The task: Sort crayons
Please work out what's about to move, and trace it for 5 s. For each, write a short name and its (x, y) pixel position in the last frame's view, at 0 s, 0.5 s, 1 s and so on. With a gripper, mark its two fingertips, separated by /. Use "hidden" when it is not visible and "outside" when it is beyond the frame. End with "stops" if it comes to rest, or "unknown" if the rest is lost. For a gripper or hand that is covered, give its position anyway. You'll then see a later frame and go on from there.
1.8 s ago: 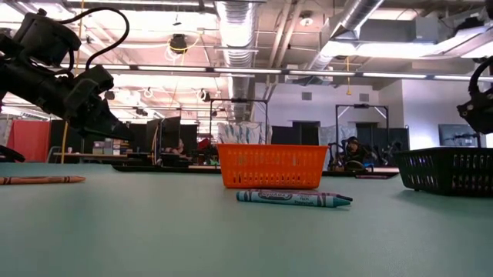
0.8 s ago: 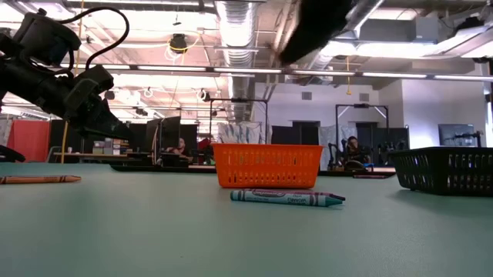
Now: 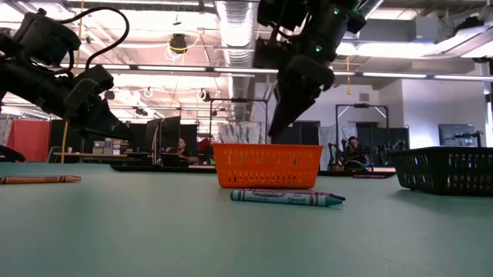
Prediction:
teal crayon: (287, 198) (287, 198) (287, 198) (282, 161) (277, 124) (273, 88) hidden hidden hidden hidden hidden
robot's right gripper: (270, 136)/(270, 137) (299, 110)/(299, 116) (287, 132)/(287, 136) (264, 174)/(268, 174) (271, 219)/(275, 216) (260, 101)/(260, 102) (244, 69)/(244, 69) (260, 137)/(260, 137) (265, 149)/(265, 149) (261, 144)/(262, 143) (310, 136)/(310, 136)

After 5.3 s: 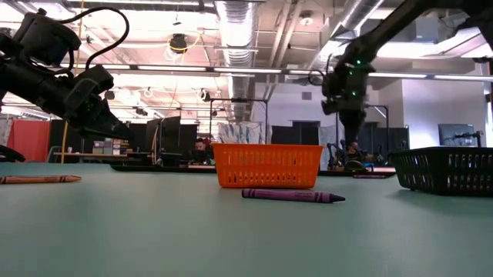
purple crayon: (371, 177) (371, 177) (371, 177) (371, 177) (372, 161) (374, 121) (377, 88) hidden hidden hidden hidden
robot's right gripper: (346, 146)/(346, 147) (357, 155)/(356, 155) (356, 169)/(355, 168) (366, 185)/(363, 184) (355, 175)/(355, 175) (324, 117)/(324, 117) (380, 92)/(380, 92) (448, 142)/(448, 142) (461, 137)/(455, 138) (416, 62)/(416, 73) (376, 77)/(375, 84)

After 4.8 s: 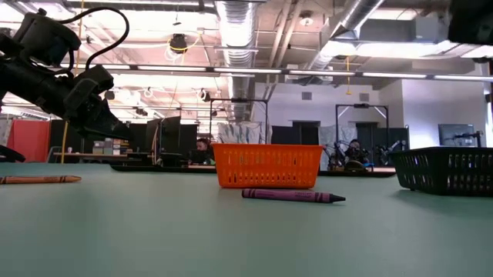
purple crayon: (293, 195) (293, 195) (293, 195) (293, 195) (294, 195) (294, 195) (373, 160) (451, 125) hidden hidden hidden
robot's right gripper: (454, 12)/(451, 28) (305, 138)/(307, 139) (289, 189)/(291, 186) (289, 192)/(292, 189) (293, 199)/(298, 194) (303, 204)/(304, 202) (358, 88)/(358, 88) (473, 116)/(473, 116) (479, 137)/(474, 135) (424, 87)/(421, 89) outside

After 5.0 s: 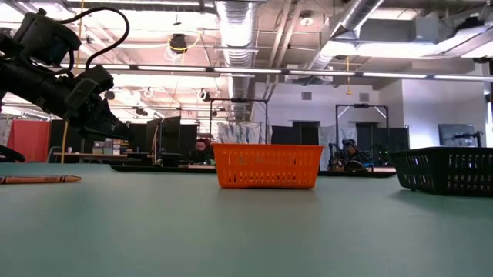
robot's left gripper: (133, 139)/(133, 137) (136, 100)/(136, 95) (67, 142)/(68, 141) (43, 175)/(44, 175) (51, 174)/(51, 174) (65, 168)/(65, 168) (63, 176)/(63, 176) (71, 169)/(70, 169) (62, 171)/(61, 171) (62, 171)/(62, 171) (51, 184)/(49, 186)
robot's right gripper: outside (217, 64)/(218, 65) (219, 73)/(220, 73) (226, 87)/(226, 87) (227, 92)/(226, 92) (227, 93)/(226, 92) (227, 94)/(227, 94) (229, 98)/(229, 97) stops

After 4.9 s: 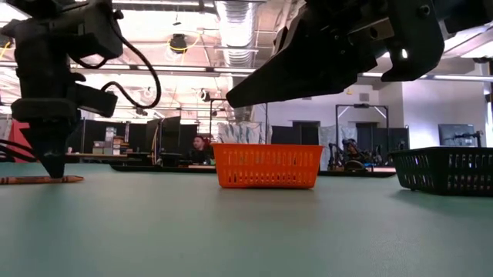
orange crayon: (40, 180) (41, 180) (43, 183) (40, 187) (39, 190) (48, 191) stops
teal crayon: hidden hidden hidden hidden (35, 185) (75, 168) (195, 139) hidden hidden hidden hidden
robot's left gripper: (56, 178)/(55, 179) (57, 186)/(55, 187) (78, 158)/(77, 158) (30, 186)/(24, 184) (32, 201)/(23, 204) (83, 168)/(83, 168) (239, 107)/(239, 107) (263, 154)/(263, 154) (262, 143)/(264, 143) (195, 95)/(196, 89) (120, 100)/(112, 86)
robot's right gripper: (231, 100)/(230, 100) (231, 100)/(230, 100) (231, 101)/(230, 100) (232, 101)/(231, 101) (231, 100)/(230, 100) (231, 100)/(230, 100) (233, 102)/(232, 102) (262, 142)/(261, 140) (278, 141)/(276, 139) (327, 111)/(324, 110) (321, 97)/(319, 98)

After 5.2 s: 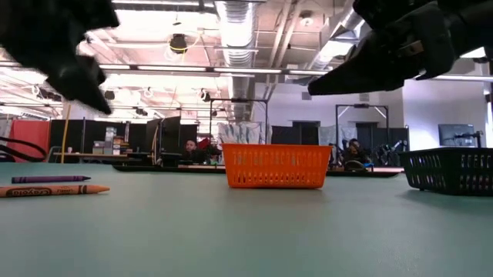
orange crayon: (48, 191) (103, 161) (159, 131) (215, 101) (260, 126) (274, 162) (276, 179) stops
robot's left gripper: (111, 112)/(102, 103) (70, 202)/(56, 208) (66, 206)/(65, 206) (237, 99)/(237, 99) (278, 134)/(278, 134) (277, 124)/(277, 124) (214, 65)/(214, 61) (201, 62)/(200, 57) (200, 64)/(199, 60) (198, 68)/(196, 64) (183, 82)/(178, 75)
robot's right gripper: (311, 89)/(309, 90) (310, 87)/(308, 88) (310, 87)/(308, 88) (310, 87)/(309, 88) (385, 56)/(378, 63) outside outside outside outside outside (273, 75)/(273, 75)

